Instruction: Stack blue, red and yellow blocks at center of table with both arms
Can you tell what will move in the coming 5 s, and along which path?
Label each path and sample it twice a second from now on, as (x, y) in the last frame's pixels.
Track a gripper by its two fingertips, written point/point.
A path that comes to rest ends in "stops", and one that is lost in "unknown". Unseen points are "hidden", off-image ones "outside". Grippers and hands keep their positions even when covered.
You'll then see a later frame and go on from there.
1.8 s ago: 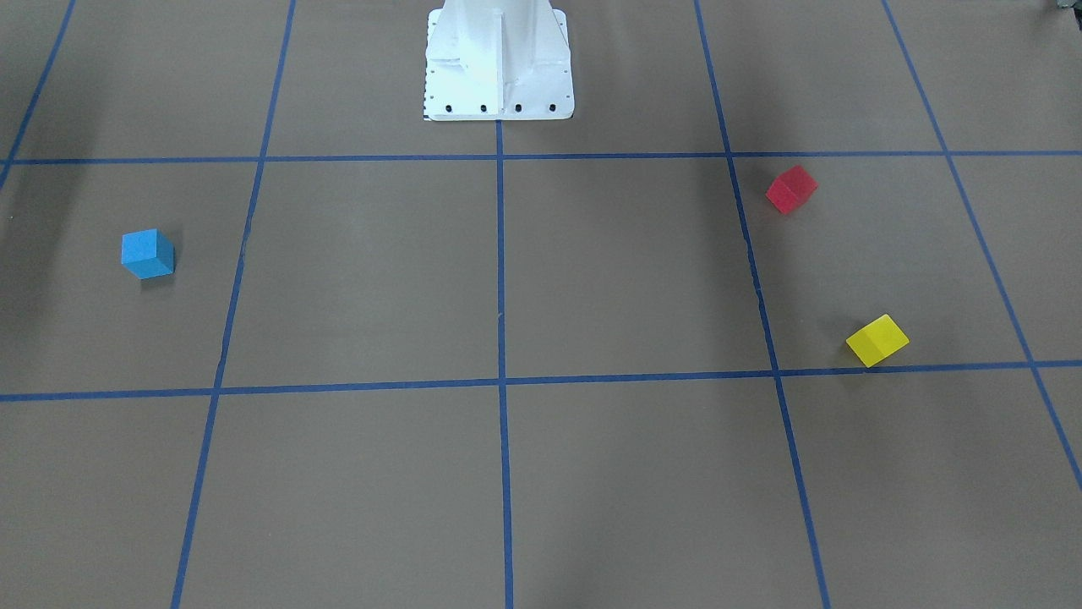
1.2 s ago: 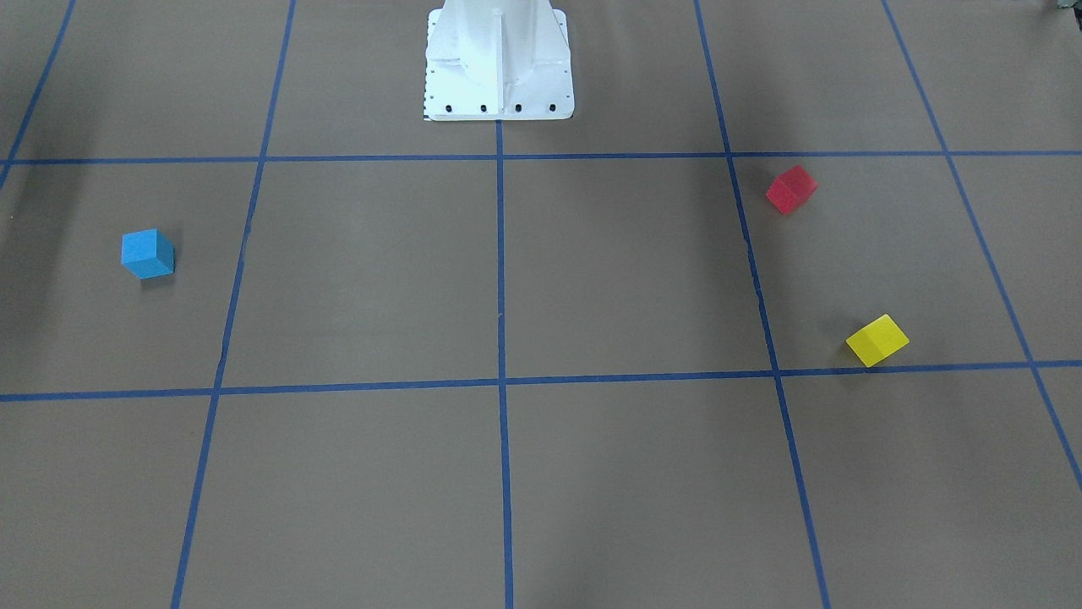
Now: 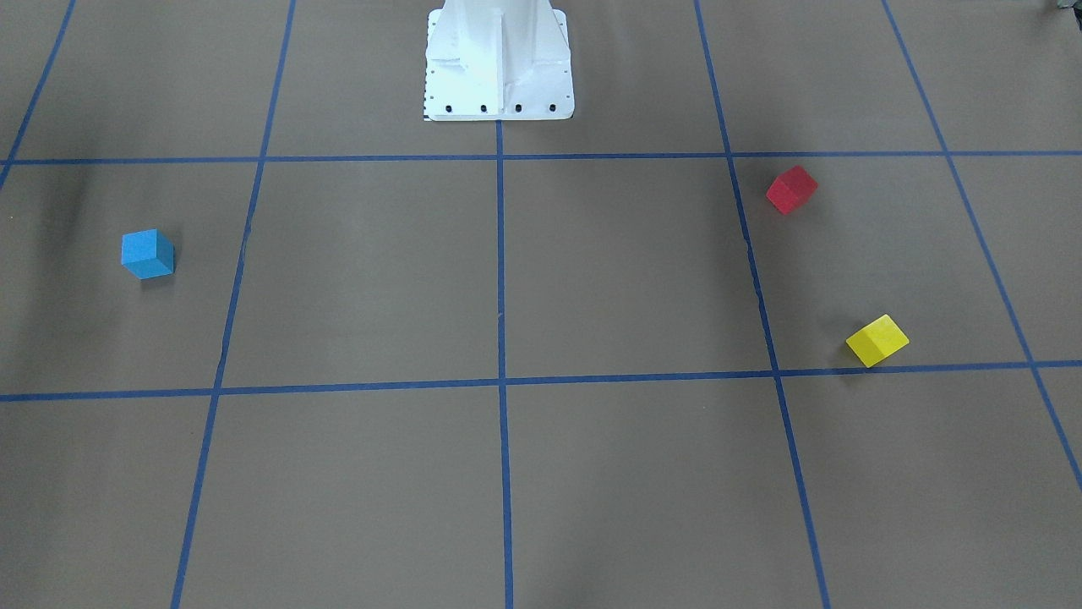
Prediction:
blue block: (147, 254) (147, 254) (147, 254) (146, 254) (146, 254) (154, 258) (233, 290) (405, 310) (452, 303) (491, 295) (500, 293)
robot's right gripper: outside (98, 251)/(30, 265) (161, 233)/(98, 245) (171, 231)/(111, 242) (187, 241)/(131, 252) (188, 244)/(155, 252) (270, 279)/(235, 286) (433, 297)/(398, 300) (527, 282)/(494, 282) (526, 282)/(487, 282) (528, 299)/(466, 300)

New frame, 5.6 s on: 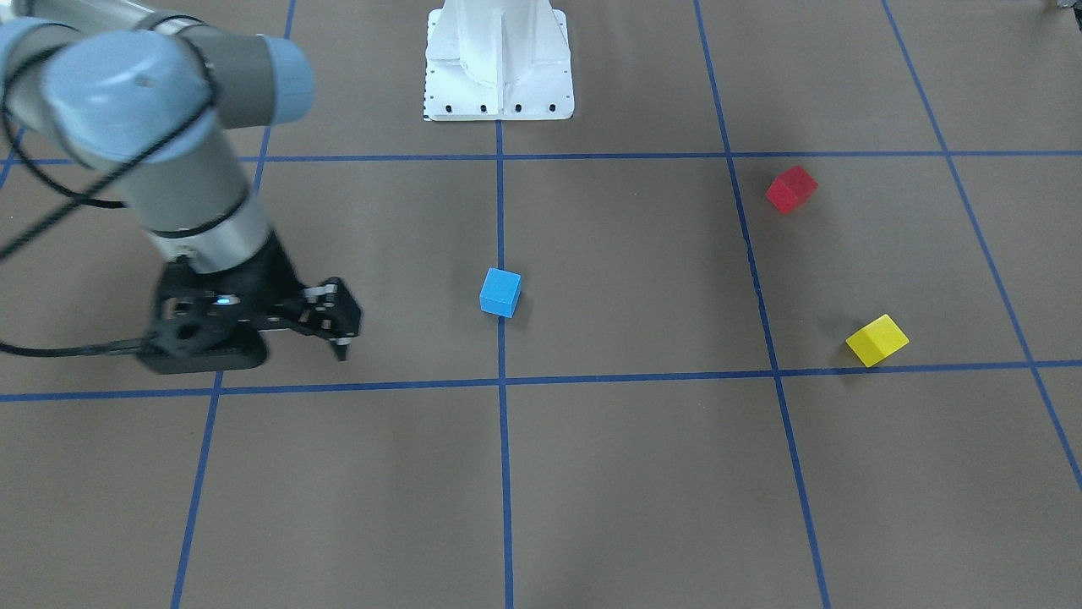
red block: (791, 189) (791, 189) (791, 189) (791, 189) (789, 189) (787, 188) (775, 187) (695, 222) (628, 249) (578, 263) (529, 276)
robot's left gripper: outside (1014, 250)/(950, 214) (896, 234)/(844, 199) (840, 209)/(796, 174) (815, 204)/(775, 169) (802, 204)/(772, 177) (788, 201)/(764, 181) (721, 242)/(688, 224) (567, 265)/(529, 254) (509, 288)/(474, 279) (513, 291)/(479, 282)
robot's right gripper: (343, 353)/(260, 360) (60, 344)/outside outside outside outside outside outside outside stops

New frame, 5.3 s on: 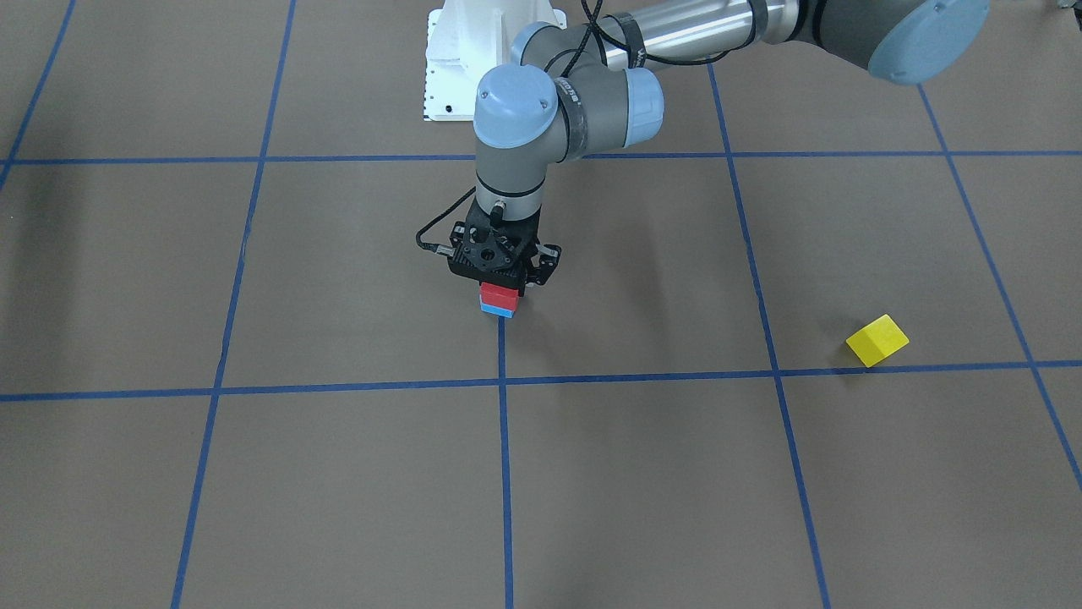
robot's left gripper: (519, 292)/(486, 283) (517, 291)/(483, 281) (515, 285)/(481, 275) (511, 282)/(478, 272) (514, 282)/(482, 272) (515, 283)/(482, 273) (521, 286)/(478, 274) (550, 268)/(492, 248) (722, 268)/(661, 240) (908, 318)/(851, 277) (931, 352)/(882, 307)

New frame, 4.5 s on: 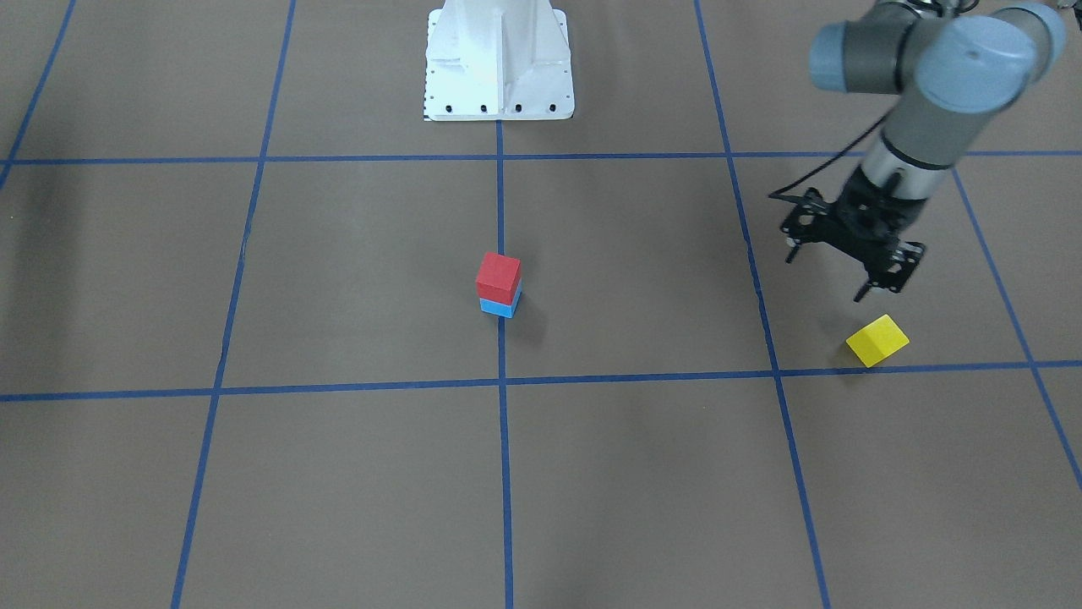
yellow block: (877, 340) (877, 340) (877, 340) (877, 340) (861, 337) (845, 334) (826, 330) (678, 289) (547, 254) (528, 253) (510, 252)
robot's left gripper: (905, 316)/(847, 275) (931, 352)/(881, 307) (931, 358)/(882, 313) (928, 361)/(879, 317) (885, 354)/(842, 313) (873, 352)/(840, 320) (839, 347)/(808, 324) (724, 316)/(685, 302) (554, 262)/(515, 251) (511, 255)/(474, 244) (518, 261)/(481, 251)

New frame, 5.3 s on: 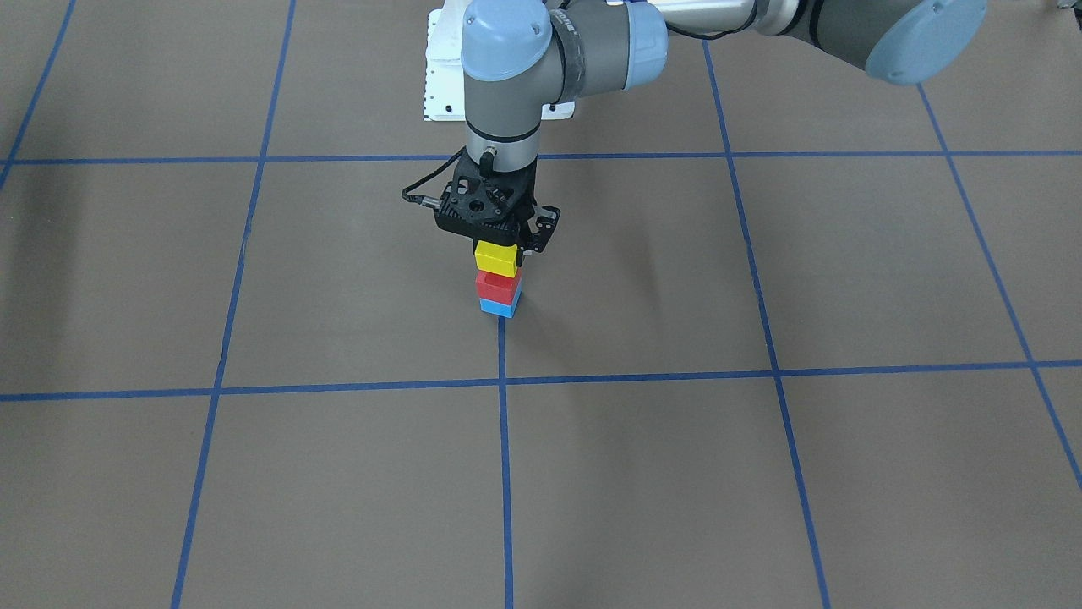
robot's left gripper: (517, 263)/(481, 253) (516, 264)/(480, 255) (515, 266)/(478, 256) (512, 266)/(476, 256) (513, 268)/(472, 257) (523, 263)/(465, 246) (658, 251)/(589, 225) (998, 244)/(918, 213) outside/(1080, 200) outside outside

